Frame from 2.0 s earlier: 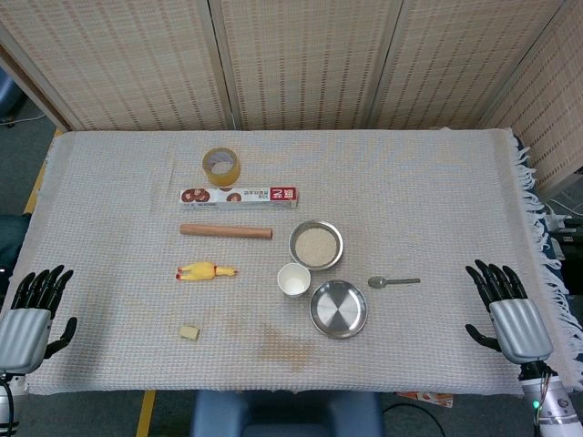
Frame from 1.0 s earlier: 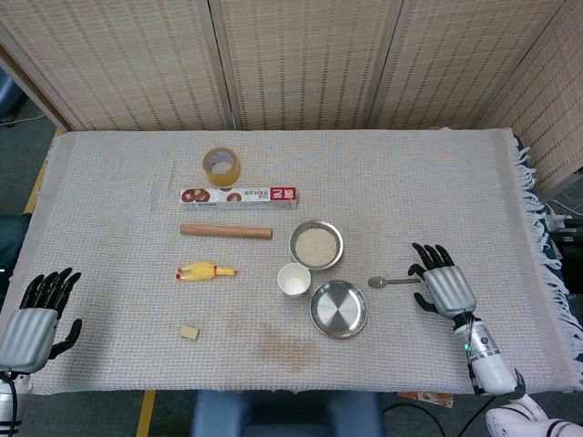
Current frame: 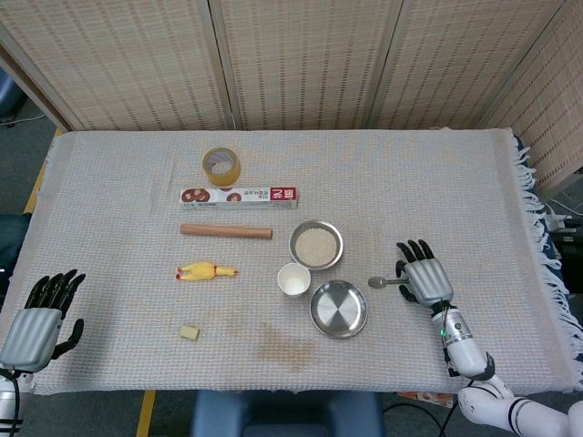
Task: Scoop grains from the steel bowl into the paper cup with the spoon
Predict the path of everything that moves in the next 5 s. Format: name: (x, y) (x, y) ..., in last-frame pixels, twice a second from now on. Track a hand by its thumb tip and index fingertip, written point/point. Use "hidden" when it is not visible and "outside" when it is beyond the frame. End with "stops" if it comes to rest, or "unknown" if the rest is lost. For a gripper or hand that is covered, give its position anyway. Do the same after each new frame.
metal spoon: (393, 282) (393, 282) (394, 284) (394, 283) (394, 279) (392, 278) (396, 273) (379, 243) (360, 229) (342, 239) (334, 245)
right robot hand: (401, 286)/(398, 276) (399, 287)/(396, 278) (398, 287)/(397, 280) (397, 286)/(397, 280) (397, 281)/(397, 275) (396, 281)/(397, 275) (401, 278)/(402, 271) (383, 247)/(383, 240) (362, 234)/(359, 227) (341, 244)/(337, 236) (335, 250)/(331, 242)

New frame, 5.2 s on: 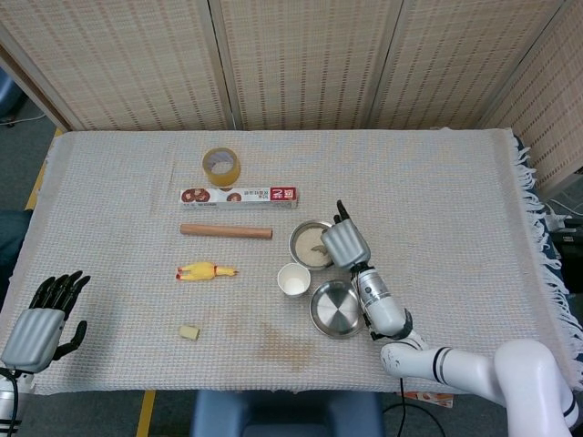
metal spoon: (332, 248) (331, 250) (333, 249) (336, 246) (328, 250) (318, 263) (316, 269) (313, 269) (310, 268) (312, 267) (330, 288)
right robot hand: (333, 252)/(329, 244) (335, 254)/(333, 246) (338, 253)/(339, 246) (340, 250)/(342, 243) (332, 254)/(333, 248) (323, 266)/(324, 260) (322, 272)/(320, 264) (318, 272)/(312, 264) (312, 272)/(305, 265) (316, 271)/(311, 264) (334, 291)/(333, 283)

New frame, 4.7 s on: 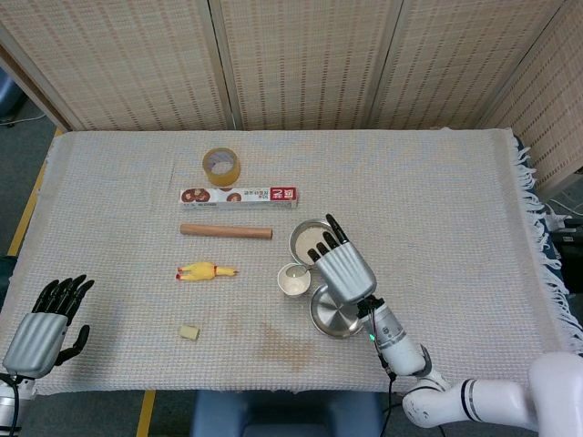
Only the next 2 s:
metal spoon: (314, 267) (341, 301) (341, 306) (342, 309) (344, 310)
right robot hand: (321, 270)/(316, 262) (343, 305)/(343, 297) (344, 309)/(342, 301) (347, 312)/(339, 294) (351, 313)/(336, 281)

